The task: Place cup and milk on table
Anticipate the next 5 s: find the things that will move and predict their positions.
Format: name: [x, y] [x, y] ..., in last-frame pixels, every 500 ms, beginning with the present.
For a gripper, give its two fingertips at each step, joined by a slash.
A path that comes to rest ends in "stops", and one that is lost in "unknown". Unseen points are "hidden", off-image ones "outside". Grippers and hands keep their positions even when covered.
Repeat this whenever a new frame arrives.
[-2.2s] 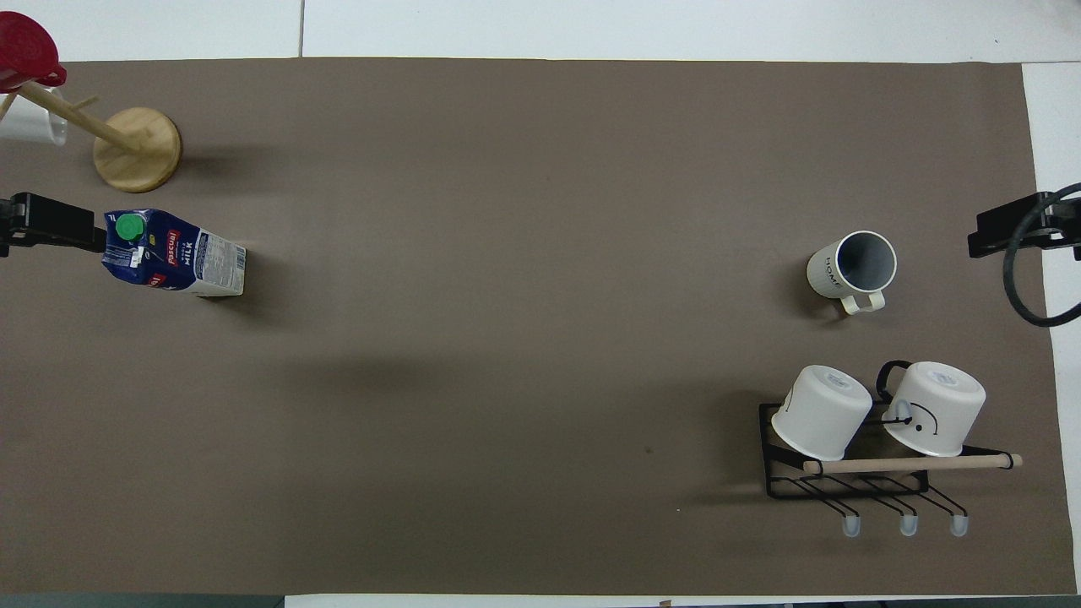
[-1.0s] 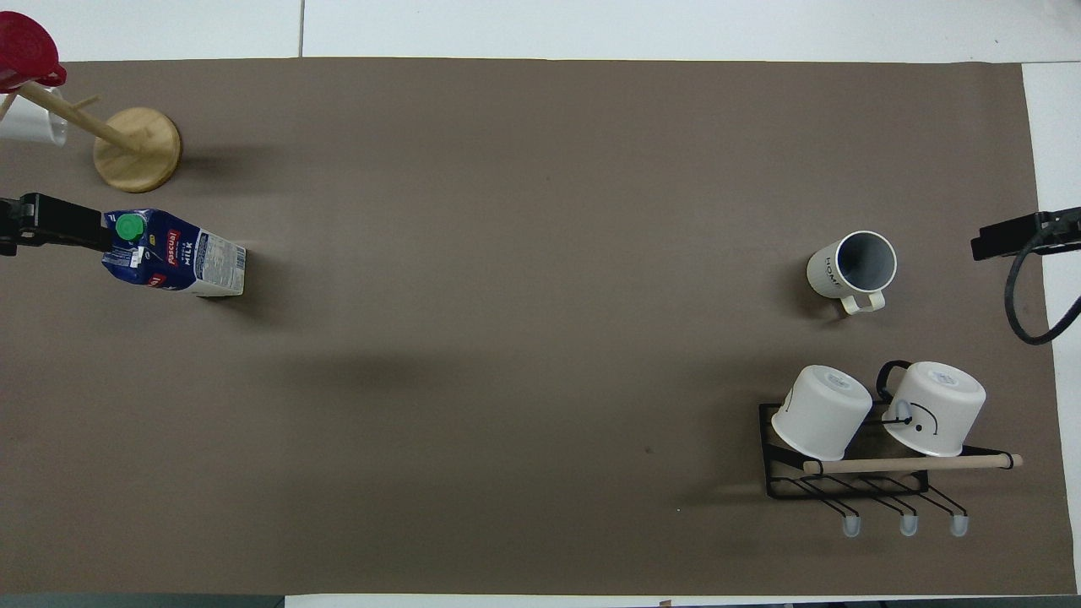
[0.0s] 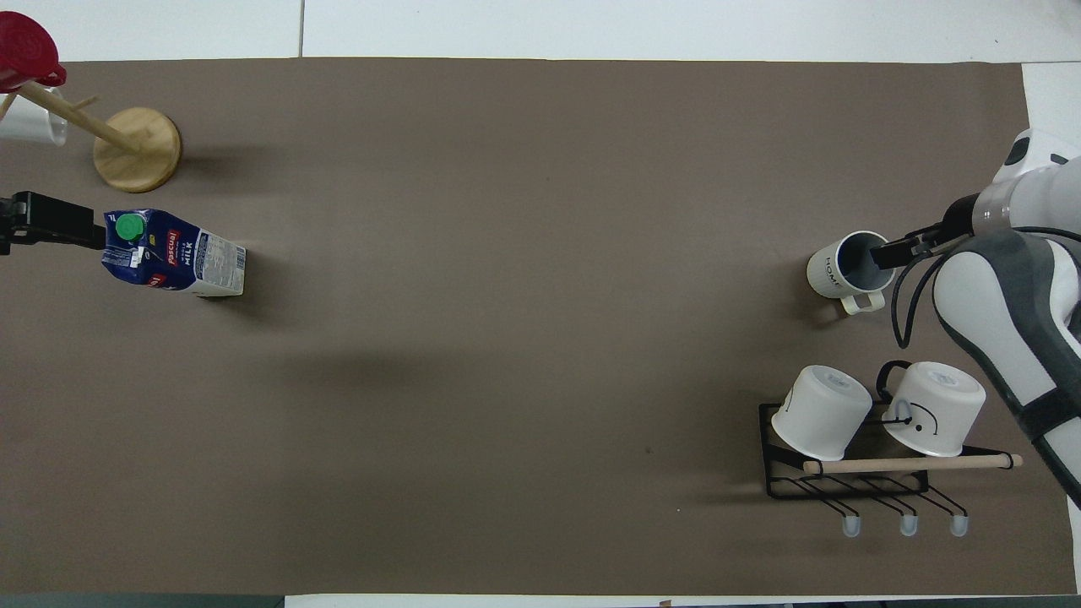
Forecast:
white mug with dark interior: [851, 269] [851, 269] [851, 269] [846, 242] [729, 220] [624, 243] [578, 266] stops
blue milk carton with green cap: [174, 253] [174, 253] [174, 253] [174, 253] [174, 253] [174, 253] [174, 253] [174, 253] [173, 252] [207, 246] [320, 247]
robot's left gripper: [92, 238]/[2, 245] [102, 254]/[14, 258] [104, 260]/[17, 264] [103, 260]/[15, 263] [103, 258]/[14, 261] [121, 227]/[38, 230] [151, 217]/[79, 223] [177, 230]/[109, 236] [167, 232]/[116, 237] [162, 227]/[128, 230] [325, 220]/[291, 225]
robot's right gripper: [937, 231]/[876, 254] [901, 233]/[846, 256] [883, 242]/[851, 256] [876, 234]/[874, 235] [767, 203]/[764, 204] [620, 242]/[616, 242] [607, 254]/[604, 255] [604, 260]/[601, 261] [603, 263]/[600, 264] [626, 241]/[585, 254] [787, 198]/[708, 207]

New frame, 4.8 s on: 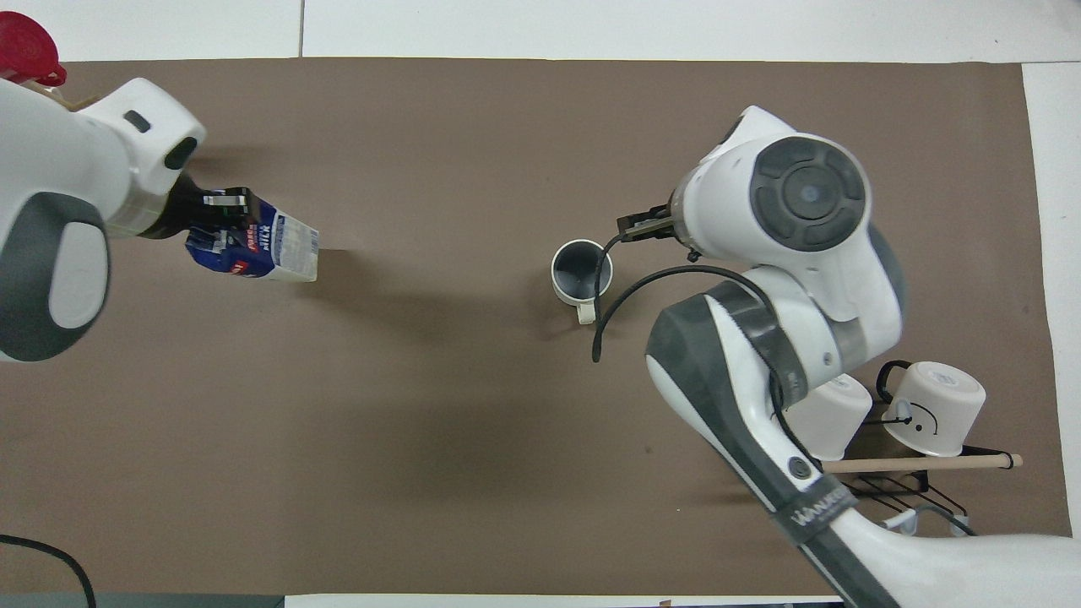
blue milk carton with green cap: [253, 240] [429, 258] [471, 256] [499, 256] [508, 258] stops
robot's left gripper: [247, 219]/[213, 222] [438, 239]/[406, 246] [490, 237]/[459, 243] [505, 238]/[473, 244] [515, 244]/[485, 250] [535, 240]/[467, 253] [539, 223]/[465, 239] [412, 200]/[333, 212] [262, 202]/[181, 211] [148, 230]/[62, 236] [112, 242]/[20, 246]
robot's right gripper: [718, 209]/[646, 224] [886, 196]/[797, 195] [1029, 241]/[927, 224] [1079, 261]/[977, 238] outside/[1005, 249] outside/[986, 251] outside/[982, 254] stops

